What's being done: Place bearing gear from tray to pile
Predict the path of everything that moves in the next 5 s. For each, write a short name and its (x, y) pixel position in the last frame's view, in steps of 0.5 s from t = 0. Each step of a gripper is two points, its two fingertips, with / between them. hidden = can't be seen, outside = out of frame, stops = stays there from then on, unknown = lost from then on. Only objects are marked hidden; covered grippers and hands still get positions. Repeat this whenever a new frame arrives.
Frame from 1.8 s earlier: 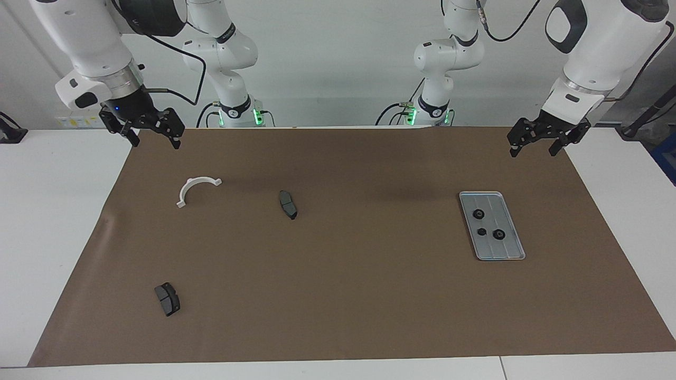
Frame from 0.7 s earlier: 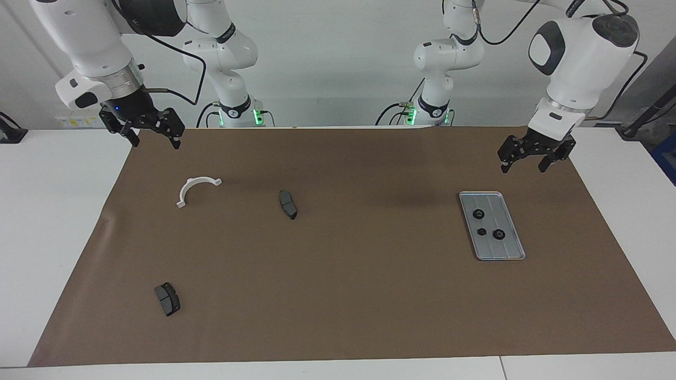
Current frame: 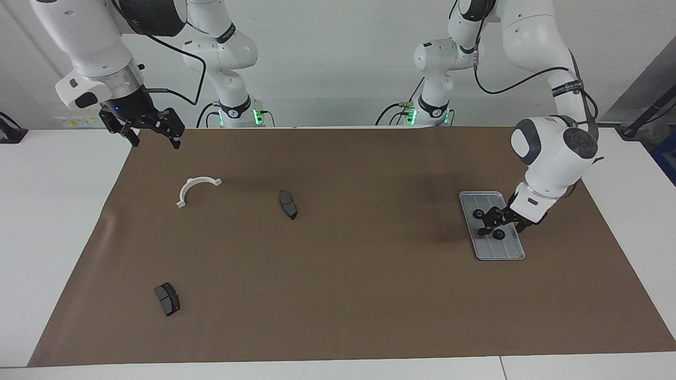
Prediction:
black bearing gear: (499, 234) (499, 234) (499, 234) (499, 234) (498, 236) (458, 236) (363, 212) (351, 215) stops
robot's left gripper: (490, 239)/(516, 236) (492, 239)/(510, 233) (490, 236)/(504, 231) (493, 235)/(501, 232) (480, 239)/(488, 235) (391, 225)/(400, 221) (347, 209)/(356, 206) (355, 218)/(380, 209) (440, 231)/(466, 222) (493, 230)/(520, 224) (496, 230)/(524, 225)
robot's right gripper: (137, 144)/(176, 146) (137, 144)/(176, 146) (137, 144)/(176, 146) (137, 144)/(176, 146) (137, 144)/(176, 146) (137, 144)/(176, 146) (137, 144)/(176, 146) (137, 144)/(176, 146) (140, 144)/(178, 146) (240, 174)/(274, 171) (310, 201)/(341, 198)

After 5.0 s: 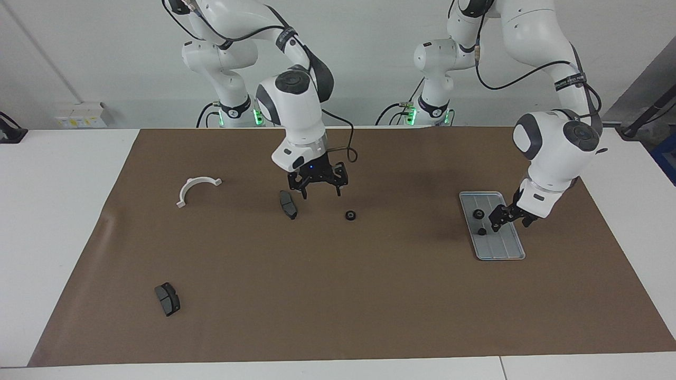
black bearing gear: (351, 215) (351, 215) (351, 215) (351, 215) (351, 215) (351, 215) (352, 215) (349, 217) (320, 220) (257, 234) (211, 243)
small black bearing gear: (482, 231) (482, 231) (482, 231) (482, 231) (482, 231) (482, 231) (484, 232) (483, 235) (450, 237) (398, 233) (357, 232)
robot's left gripper: (495, 230)/(523, 226) (484, 230)/(507, 230) (483, 233)/(500, 233) (480, 236)/(496, 236) (477, 235)/(491, 235) (480, 235)/(487, 236) (482, 236)/(487, 236) (490, 238)/(495, 238) (447, 239)/(451, 238) (384, 234)/(389, 233) (354, 235)/(357, 234)
robot's right gripper: (312, 202)/(342, 200) (337, 215)/(365, 214) (337, 214)/(365, 214) (339, 215)/(360, 215) (343, 216)/(360, 216) (344, 216)/(362, 216) (345, 217)/(361, 216) (346, 219)/(356, 218) (317, 219)/(329, 220) (245, 237)/(257, 237) (203, 244)/(214, 243)

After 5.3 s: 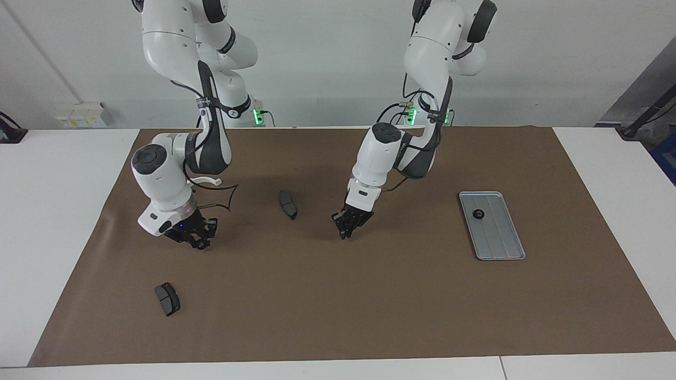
small black bearing gear: (344, 234) (334, 241) (334, 241) (334, 241) (334, 241) (334, 241) (334, 241) (334, 241) (334, 241) (327, 242) (281, 253)
black bearing gear: (478, 213) (478, 213) (478, 213) (478, 213) hidden (478, 213) (478, 213) (478, 213) (478, 213) (483, 216) (450, 215)
robot's left gripper: (342, 238)/(346, 237) (333, 238)/(353, 233) (374, 243)/(396, 235) (449, 231)/(471, 227) (469, 219)/(490, 216) (472, 216)/(492, 214) (475, 218)/(492, 215) (476, 217)/(488, 215) (476, 216)/(486, 215) (480, 219)/(490, 217) (455, 219)/(465, 217)
robot's right gripper: (195, 245)/(207, 244) (186, 246)/(214, 242) (233, 235)/(265, 232) (298, 223)/(330, 222) (318, 240)/(348, 240) (322, 243)/(343, 243) (324, 243)/(339, 243) (326, 242)/(340, 242) (328, 242)/(338, 242) (328, 242)/(336, 242) (271, 252)/(279, 252)

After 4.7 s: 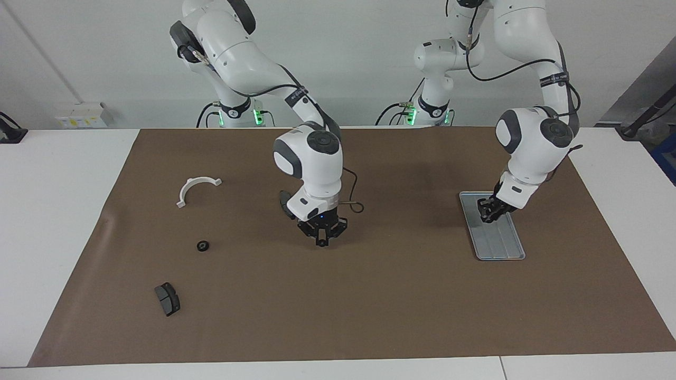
small black bearing gear: (322, 243) (259, 259) (237, 268) stops
black bearing gear: (487, 217) (429, 214) (389, 208) (359, 218) (348, 223) stops
robot's left gripper: (484, 220)/(494, 219) (423, 217)/(433, 214) (354, 212)/(365, 210) (343, 220)/(355, 218) (360, 226)/(386, 220) (482, 204)/(510, 195) (503, 154)/(535, 149) (493, 163)/(526, 159) stops
robot's right gripper: (318, 244)/(325, 244) (249, 259)/(257, 260) (228, 271)/(236, 271) (223, 270)/(239, 270) (230, 242)/(264, 240) (300, 215)/(331, 214) (333, 217)/(361, 218) (334, 225)/(360, 226) (339, 226)/(355, 227) stops

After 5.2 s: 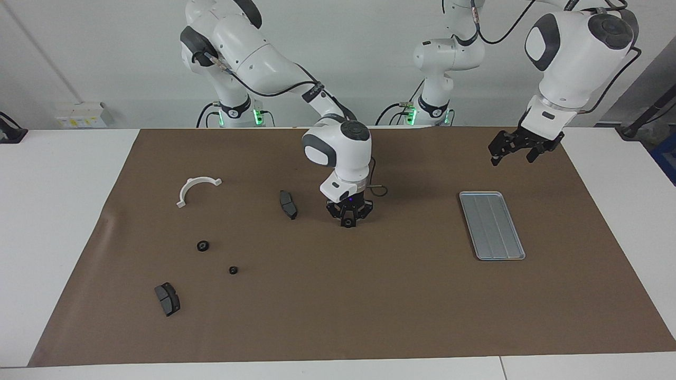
black bearing gear: (348, 223) (347, 223) (292, 223) (250, 227) (228, 226) stops
robot's right gripper: (343, 225)/(353, 225) (337, 225)/(347, 225) (279, 225)/(291, 225) (233, 232)/(244, 230) (224, 226)/(235, 225) (220, 221)/(235, 220) (204, 222)/(235, 220) (166, 201)/(202, 204) (133, 158)/(169, 163) (129, 145)/(165, 150) (130, 146)/(168, 150)

